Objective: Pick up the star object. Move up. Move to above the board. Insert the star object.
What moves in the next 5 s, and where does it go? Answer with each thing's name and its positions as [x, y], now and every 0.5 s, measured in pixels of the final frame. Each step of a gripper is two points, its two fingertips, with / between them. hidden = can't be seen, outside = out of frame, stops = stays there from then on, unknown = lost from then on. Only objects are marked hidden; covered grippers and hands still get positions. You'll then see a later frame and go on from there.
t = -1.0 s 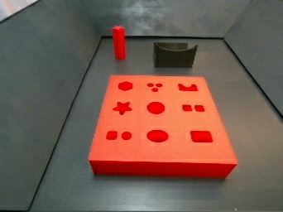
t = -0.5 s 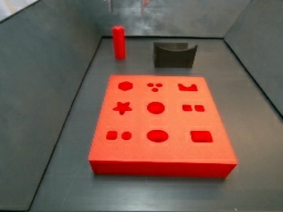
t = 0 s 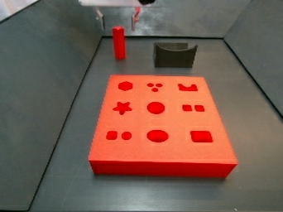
red star peg: [119, 42] [116, 42] [116, 40] [115, 36] [114, 23] [112, 7] [110, 0] hidden hidden hidden hidden
gripper: [133, 30]/[107, 30] [123, 47]/[112, 47] [124, 44]/[113, 45] [123, 43]/[112, 43] [123, 29]/[111, 29] [120, 10]/[108, 11] outside outside outside outside outside

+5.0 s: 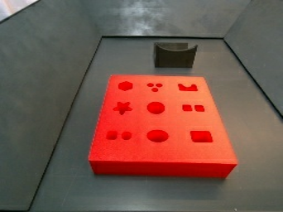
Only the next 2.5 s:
red star peg: hidden hidden hidden [118, 54] [119, 72] [120, 89]
gripper: outside outside [120, 32]/[95, 30] [131, 64]/[108, 62] [135, 90]/[115, 88] [133, 103]/[113, 101]

